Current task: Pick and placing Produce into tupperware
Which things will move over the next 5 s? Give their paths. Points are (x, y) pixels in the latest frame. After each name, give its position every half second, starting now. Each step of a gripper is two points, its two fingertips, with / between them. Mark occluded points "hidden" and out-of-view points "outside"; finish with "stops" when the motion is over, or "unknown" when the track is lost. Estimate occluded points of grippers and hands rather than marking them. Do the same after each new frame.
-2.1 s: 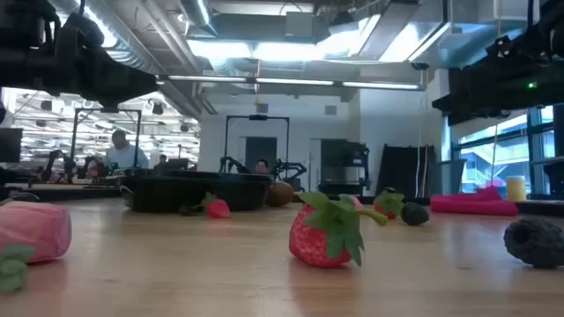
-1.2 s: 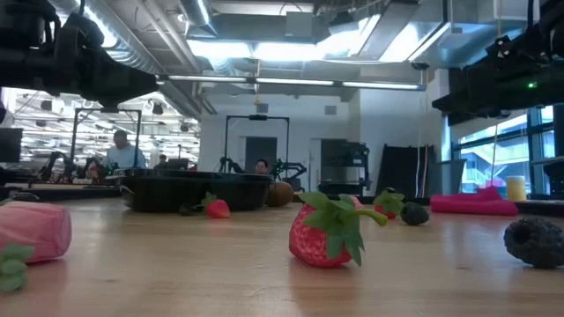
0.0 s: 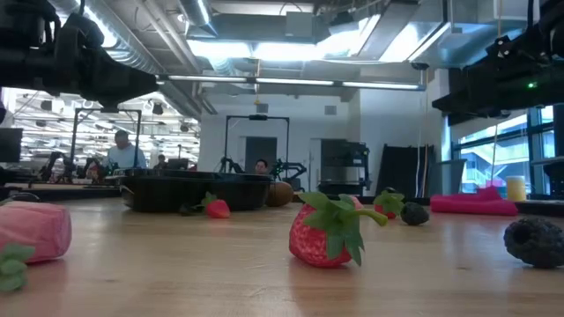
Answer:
robot's left gripper: (158, 88)/(155, 82) (158, 88)/(155, 82) (158, 88)/(155, 82) (158, 88)/(155, 82) (158, 88)/(155, 82) (158, 87)/(156, 82) (159, 88)/(155, 79) (159, 80)/(147, 66) (148, 42)/(121, 22) (170, 47)/(148, 28) (153, 61)/(130, 40)

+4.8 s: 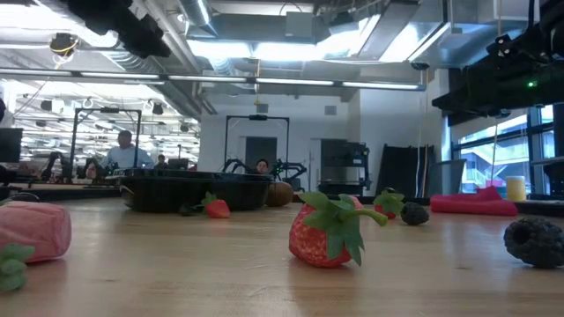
robot's left gripper: (167, 56)/(147, 38) (138, 87)/(115, 67) (104, 141)/(75, 130) (76, 177)/(38, 175) (72, 178)/(35, 174) (68, 183)/(27, 183) (63, 195)/(20, 198) (42, 209)/outside (37, 220)/outside (31, 221)/(6, 225) (42, 216)/(22, 219)

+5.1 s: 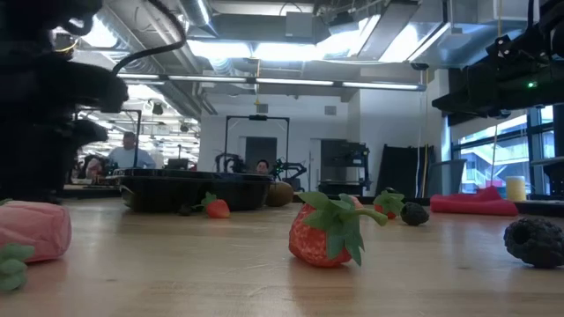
small dark berry: hidden (104, 166) (137, 146) (141, 154) hidden hidden hidden hidden hidden hidden hidden
robot's left gripper: (54, 210)/(37, 212) (108, 163)/(100, 162) (155, 143)/(155, 143) (147, 160)/(145, 160) (133, 164)/(131, 160) (140, 162)/(137, 156) (127, 144)/(102, 116) (136, 92)/(96, 53) (76, 98)/(42, 61) (21, 122)/(7, 100) (22, 124)/(14, 97)

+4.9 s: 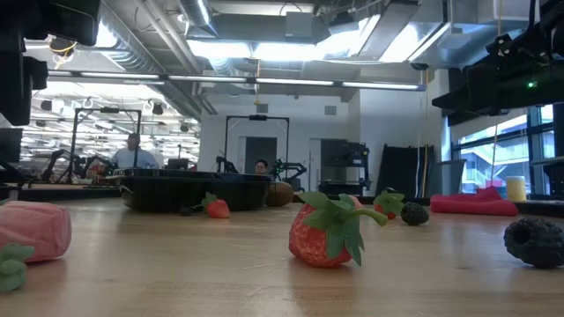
pinkish red toy fruit: hidden hidden hidden hidden hidden hidden hidden hidden hidden (101, 152) (202, 119)
robot's left gripper: (22, 123)/(14, 99) (35, 111)/(23, 61) (34, 130)/(28, 97) outside outside outside outside outside (4, 204)/(1, 206) (129, 129)/(128, 126) (214, 123)/(217, 124)

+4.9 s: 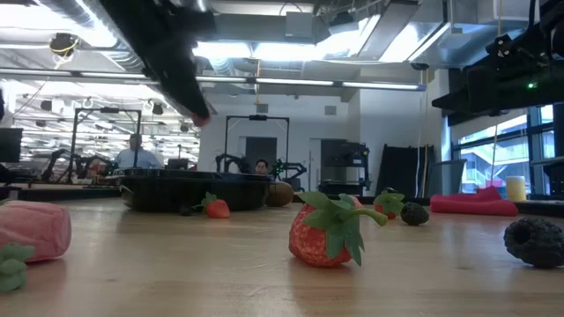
pinkish red toy fruit: (200, 117) (208, 127) (214, 136) hidden hidden hidden hidden hidden hidden hidden hidden
strawberry with green leaves: hidden hidden hidden hidden hidden hidden hidden hidden hidden (19, 213) (40, 184)
robot's left gripper: (206, 117)/(207, 118) (213, 135)/(217, 137) (210, 136)/(218, 139) (210, 136)/(220, 140) (212, 137)/(203, 137) (148, 122)/(108, 99) (97, 133)/(24, 112) (48, 203)/outside (53, 231)/outside (45, 232)/outside (54, 214)/(27, 217)

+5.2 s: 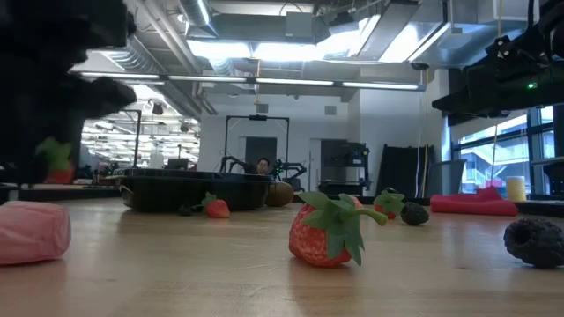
strawberry with green leaves: (54, 165) (166, 97) (185, 109) (186, 115) (188, 117) hidden hidden hidden hidden hidden hidden
robot's left gripper: (71, 177)/(52, 177) (174, 106)/(172, 105) (188, 118)/(190, 117) (189, 123)/(192, 122) (193, 127)/(197, 125) (200, 127)/(207, 124) (215, 117)/(219, 115) (187, 98)/(188, 95) (147, 45)/(145, 42) (145, 34)/(144, 32) (150, 44)/(129, 14)

